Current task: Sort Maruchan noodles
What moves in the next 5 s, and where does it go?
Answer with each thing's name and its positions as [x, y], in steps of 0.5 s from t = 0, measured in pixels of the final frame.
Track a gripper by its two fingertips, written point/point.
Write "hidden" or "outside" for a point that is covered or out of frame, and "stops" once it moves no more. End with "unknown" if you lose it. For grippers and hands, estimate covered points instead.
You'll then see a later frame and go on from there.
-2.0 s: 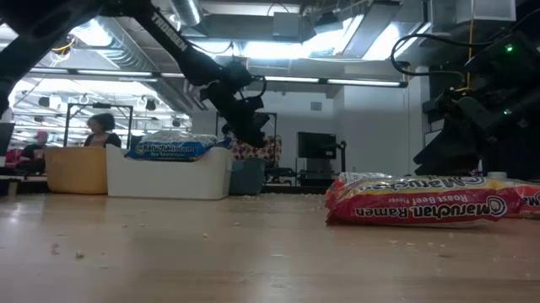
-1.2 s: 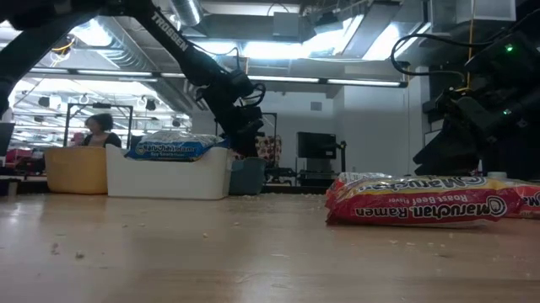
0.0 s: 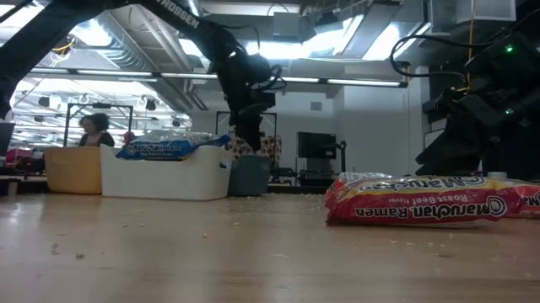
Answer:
orange ramen packet: [375, 190] [375, 190] [375, 190] [375, 190] [375, 190] [377, 190] [380, 189] [379, 178] [351, 175] [308, 134] [220, 93]
robot's left gripper: [258, 149]/[260, 149] [284, 51]/[285, 44] [329, 71]/[330, 66] [346, 152]/[351, 149] [345, 173]/[353, 167] [339, 200]/[348, 196] [339, 203]/[346, 200] [339, 203]/[339, 203] [334, 167]/[334, 167] [302, 103]/[302, 103] [212, 64]/[212, 64]
robot's right gripper: [416, 162]/[418, 175] [407, 131]/[407, 145] [412, 143]/[412, 155] stops

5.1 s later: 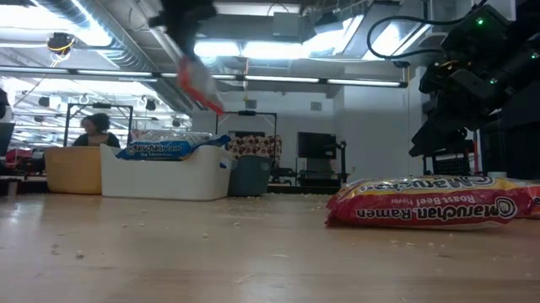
orange ramen packet: [200, 85] [132, 100] [108, 123] [115, 128] hidden hidden hidden hidden hidden hidden hidden
robot's left gripper: [195, 61]/[195, 61] [139, 75]/[139, 75] [102, 107]/[102, 107] [117, 115]/[117, 115] [126, 118]/[121, 119] [151, 123]/[152, 121] [136, 146]/[137, 147] [114, 147]/[114, 150] [157, 132]/[161, 134] [148, 154]/[153, 156] [145, 152]/[151, 154]

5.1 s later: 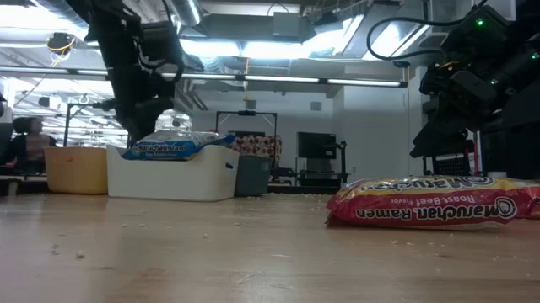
robot's left gripper: [145, 146]/[152, 148] [142, 147]/[149, 150] [128, 155]/[135, 158] [117, 152]/[124, 155] [232, 82]/[236, 72] [313, 95]/[317, 77] [353, 163]/[363, 160] [346, 184]/[348, 181] [347, 203]/[346, 204] [349, 214]/[349, 216] [355, 209]/[355, 209]

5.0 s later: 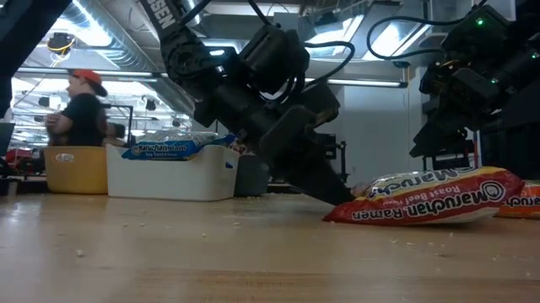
red roast beef ramen packet: [429, 198] [434, 183] [375, 150] [301, 110] [242, 120] [229, 122] [219, 146] hidden hidden hidden hidden
robot's left gripper: [355, 209]/[355, 209] [363, 157]/[363, 157] [337, 111]/[337, 111] [273, 80]/[273, 80] [229, 98]/[229, 98] [220, 100]/[220, 100] [217, 128]/[217, 128] [206, 152]/[206, 151] [211, 142]/[213, 138] [291, 56]/[286, 44] [318, 22]/[315, 9]
robot's right gripper: [414, 142]/[412, 155] [413, 143]/[412, 155] [414, 143]/[413, 155] [415, 144]/[414, 156] [418, 149]/[417, 160] [418, 150]/[418, 161] [418, 150]/[418, 161] [418, 150]/[418, 161] [418, 150]/[418, 161] [427, 164]/[430, 171] [428, 153]/[444, 171]

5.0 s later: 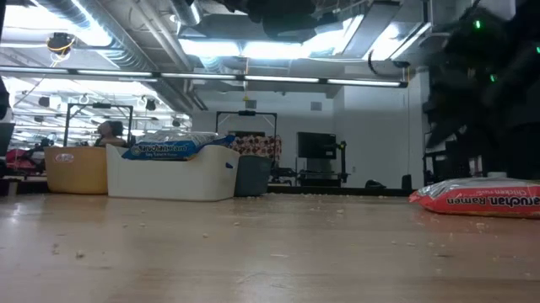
orange ramen packet: [485, 198] [485, 198] [485, 198] [476, 198] [433, 199] [417, 199] [337, 198] [281, 199] stops
robot's left gripper: [318, 22]/[315, 9] [317, 24]/[315, 8] [315, 27]/[314, 11] [315, 27]/[315, 9] [307, 19]/outside [306, 16]/outside [306, 11]/outside [250, 36]/[242, 6] [198, 82]/[186, 58] [199, 142]/[184, 127] [220, 187]/[208, 186]
robot's right gripper: [428, 153]/[444, 171] [493, 144]/[499, 145] [507, 165]/[508, 165] [496, 196]/[497, 195] [360, 136]/[360, 136] [474, 173]/[474, 173] [386, 193]/[386, 193] [337, 143]/[337, 143] [397, 153]/[396, 154] stops

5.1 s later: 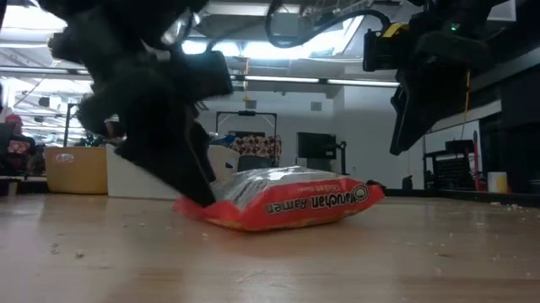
orange ramen packet: [280, 199] [302, 197] [312, 181] [282, 128] [249, 63] [179, 75] [141, 91] [135, 87] [137, 94] [128, 110] [127, 121]
robot's left gripper: [221, 201]/[211, 203] [237, 217]/[236, 218] [266, 176]/[266, 176] [264, 88]/[264, 88] [242, 12]/[242, 11] [166, 49]/[166, 48] [135, 72]/[135, 72] [133, 61]/[133, 61] [132, 69]/[132, 69] [127, 85]/[127, 85] [131, 111]/[131, 111]
robot's right gripper: [397, 149]/[393, 154] [392, 149]/[390, 152] [392, 147]/[391, 152] [385, 99]/[386, 113] [385, 89]/[387, 102] [383, 88]/[386, 101] [379, 87]/[383, 99] [378, 87]/[382, 99] [377, 87]/[381, 98] stops

